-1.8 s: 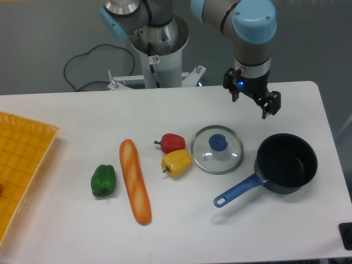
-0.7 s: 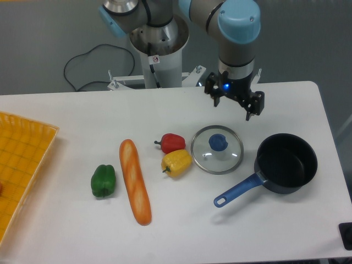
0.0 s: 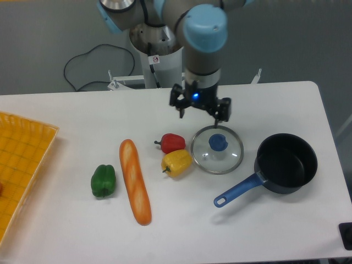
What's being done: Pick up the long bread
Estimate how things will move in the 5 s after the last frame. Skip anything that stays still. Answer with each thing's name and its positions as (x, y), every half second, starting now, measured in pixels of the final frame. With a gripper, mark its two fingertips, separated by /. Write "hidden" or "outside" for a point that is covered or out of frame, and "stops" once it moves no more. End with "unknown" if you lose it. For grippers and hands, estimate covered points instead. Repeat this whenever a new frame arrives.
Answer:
gripper: (214, 124)/(183, 116) (186, 140)/(154, 133) (168, 149)/(136, 141) (161, 163)/(132, 156) (160, 163)/(132, 156) (157, 169)/(130, 161) (156, 171)/(130, 164) (154, 176)/(128, 168) (153, 179)/(128, 171) (146, 178)/(135, 175) (142, 177)/(140, 177)

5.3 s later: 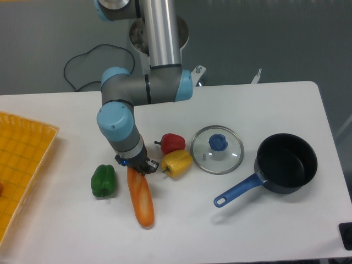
long bread loaf: (139, 185) (146, 179) (130, 175) (130, 175) (130, 175) (130, 175) (130, 175) (130, 175) (130, 175) (131, 176) (135, 181)
gripper: (144, 175)/(142, 174) (151, 165)/(149, 165) (171, 159)/(169, 158) (189, 155)/(180, 153) (195, 155)/(170, 151) (176, 164)/(150, 157) (163, 169)/(138, 161) (153, 170)/(129, 162) (143, 170)/(119, 161) (138, 170)/(116, 162) (130, 168)/(125, 167)

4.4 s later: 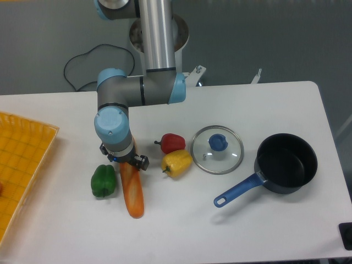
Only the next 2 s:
long bread loaf: (130, 175) (134, 180) (138, 184) (151, 182) (183, 173)
gripper: (139, 170)/(116, 161) (131, 168)/(123, 166) (130, 168)/(129, 168) (143, 160)/(142, 159) (177, 146)/(176, 145)

